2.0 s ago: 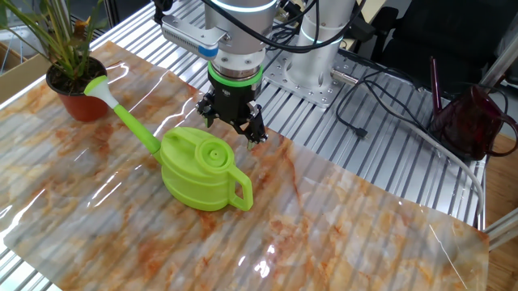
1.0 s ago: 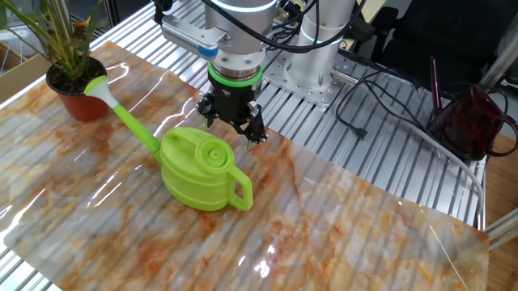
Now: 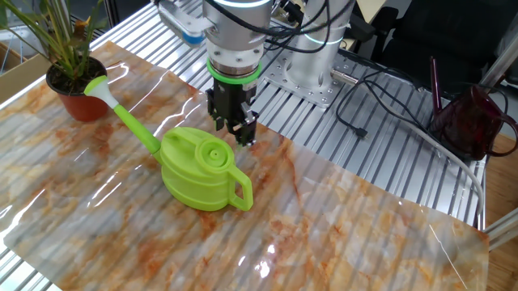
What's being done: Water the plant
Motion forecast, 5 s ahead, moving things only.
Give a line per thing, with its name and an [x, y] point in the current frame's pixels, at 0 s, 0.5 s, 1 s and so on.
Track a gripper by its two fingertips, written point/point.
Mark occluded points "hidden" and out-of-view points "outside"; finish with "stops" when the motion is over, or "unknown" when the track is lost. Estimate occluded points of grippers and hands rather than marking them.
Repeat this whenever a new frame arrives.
gripper: [239, 148]/[221, 129] [235, 131]/[229, 122] [235, 117]/[235, 117] [234, 117]/[234, 117] [227, 117]/[227, 117] [220, 117]/[220, 117] [212, 116]/[212, 116] [203, 117]/[203, 117] [192, 116]/[192, 116] [184, 116]/[184, 116] [183, 115]/[183, 115]

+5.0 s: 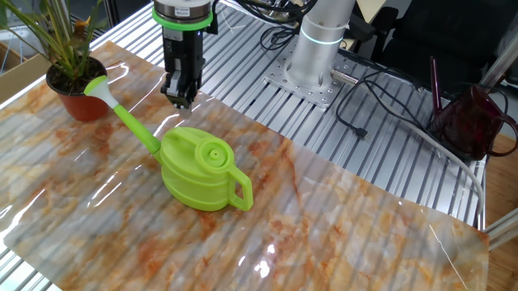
gripper: [183, 115]/[183, 115] [180, 116]/[180, 116] [177, 120]/[180, 117] [176, 123]/[181, 117] [176, 124]/[180, 119] [175, 125]/[181, 121] [175, 126]/[180, 121] [175, 128]/[180, 122] [176, 130]/[181, 124] [175, 132]/[180, 127] [175, 138]/[180, 132]

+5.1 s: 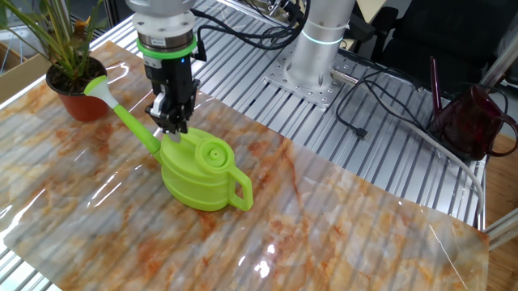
gripper: [175, 139]/[180, 133] [175, 140]/[181, 134] [172, 142]/[183, 130] [172, 140]/[184, 129] [176, 134]/[187, 123] [178, 135]/[188, 124] [177, 136]/[187, 125] [176, 139]/[186, 128] [176, 142]/[187, 131] stops

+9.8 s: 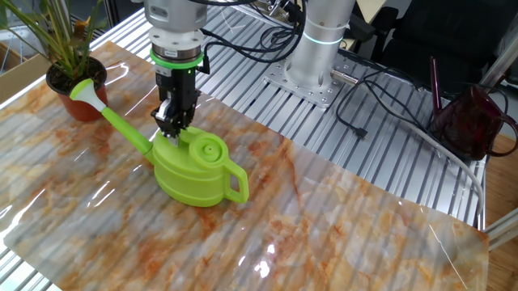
green watering can: [184, 158] [184, 156] [182, 154] [182, 154] [181, 153] [181, 153] [181, 153] [179, 151] stops

